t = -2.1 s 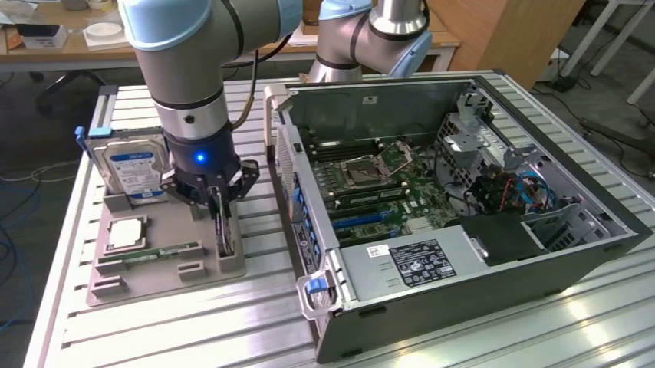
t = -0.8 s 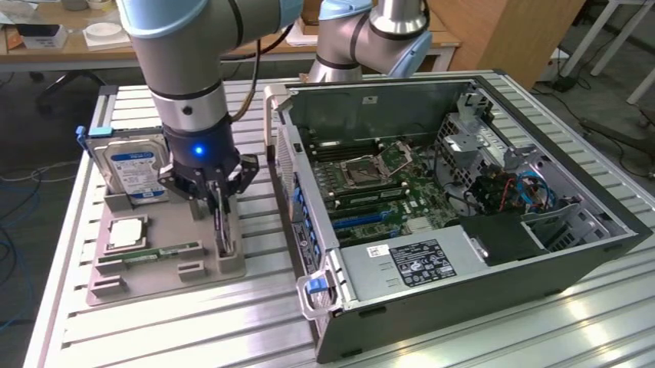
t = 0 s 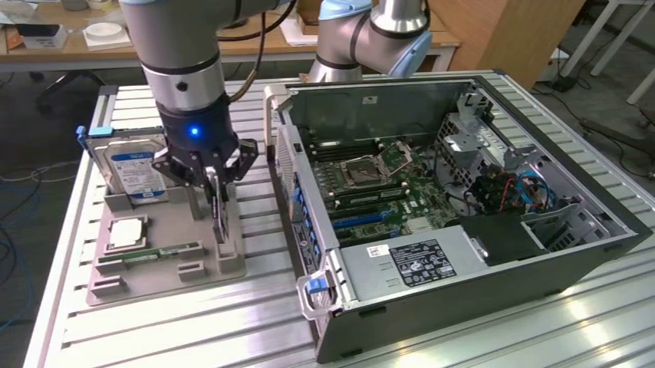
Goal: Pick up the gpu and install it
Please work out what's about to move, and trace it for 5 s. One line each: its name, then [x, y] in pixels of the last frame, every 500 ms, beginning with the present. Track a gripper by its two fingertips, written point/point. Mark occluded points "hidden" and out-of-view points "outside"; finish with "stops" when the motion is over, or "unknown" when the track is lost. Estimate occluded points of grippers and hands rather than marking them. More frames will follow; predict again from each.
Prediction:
graphics card: [218, 203] [217, 201] [218, 199] [218, 198] [217, 196] [216, 191] [215, 185] [213, 181] [212, 177] [210, 173] [208, 172]
gripper: [224, 198]/[213, 200] [224, 195]/[212, 196] [223, 194]/[212, 196] [223, 194]/[212, 196] [223, 192]/[211, 194] [222, 187]/[210, 189] [221, 180]/[209, 182] [219, 172]/[207, 174] [219, 169]/[206, 171] [217, 168]/[205, 170] [212, 168]/[199, 169]

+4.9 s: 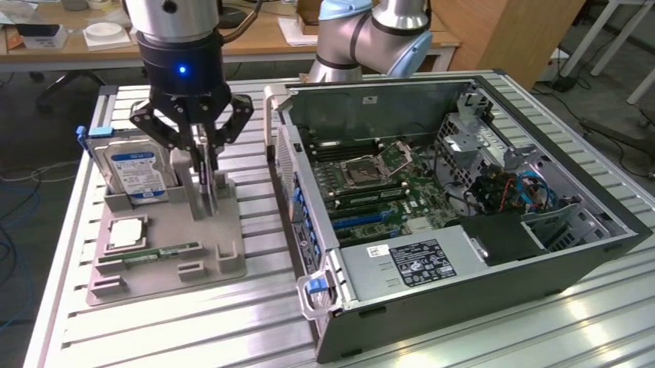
graphics card: [208, 172] [207, 171] [205, 162] [202, 154] [199, 143] [195, 130] [193, 119] [192, 110] [194, 110] [216, 109] [231, 108]
gripper: [213, 168]/[200, 169] [211, 167]/[198, 169] [210, 161]/[197, 162] [208, 149]/[194, 151] [206, 141]/[192, 142] [203, 126]/[189, 127] [200, 110]/[185, 111] [200, 107]/[185, 108] [204, 107]/[188, 108] [218, 106]/[203, 107] [237, 105]/[222, 106]

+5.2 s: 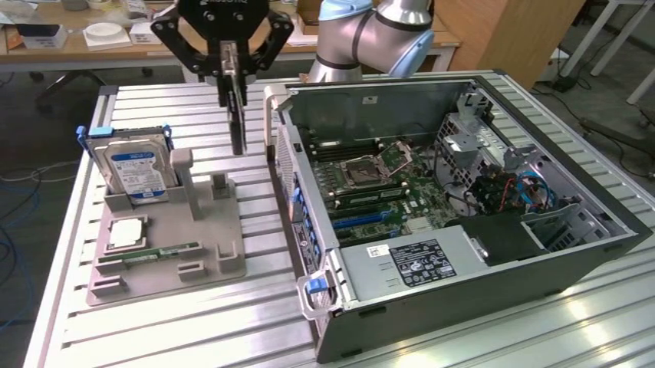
graphics card: [235, 107] [246, 106] [253, 106] [258, 105] [264, 105] [274, 105] [284, 104] [293, 104] [303, 104] [314, 103] [324, 103]
gripper: [241, 105]/[226, 106] [250, 105]/[235, 106] [255, 104]/[241, 105] [261, 104]/[247, 105] [266, 103]/[252, 104] [275, 103]/[261, 103] [284, 102]/[271, 103] [293, 101]/[279, 102] [302, 101]/[289, 101] [311, 100]/[298, 101] [328, 98]/[315, 99]

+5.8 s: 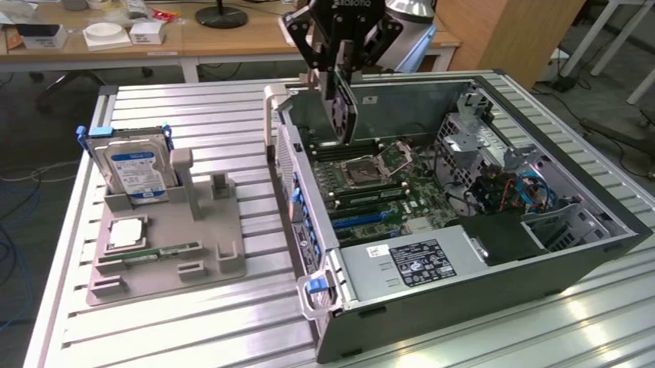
graphics card: [341, 102] [350, 101] [360, 101] [369, 100] [378, 99] [383, 100] [387, 100] [391, 101] [399, 101] [411, 102] [422, 101]
gripper: [339, 98]/[327, 98] [347, 97]/[335, 98] [357, 97]/[345, 97] [366, 96]/[354, 97] [374, 96]/[363, 96] [379, 96]/[368, 97] [382, 98]/[371, 99] [386, 99]/[375, 99] [396, 98]/[385, 99] [409, 97]/[398, 98] [419, 97]/[408, 98]

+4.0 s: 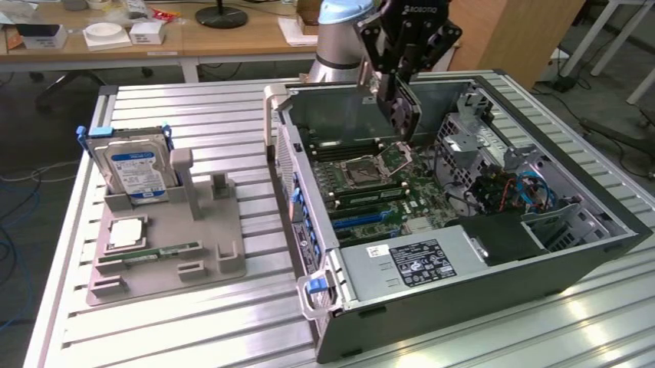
graphics card: [399, 101] [411, 102] [422, 101] [430, 99] [438, 98] stops
gripper: [396, 98]/[385, 99] [409, 97]/[398, 98] [419, 97]/[408, 98] [428, 96]/[417, 97] [435, 96]/[425, 97] [438, 96]/[428, 97] stops

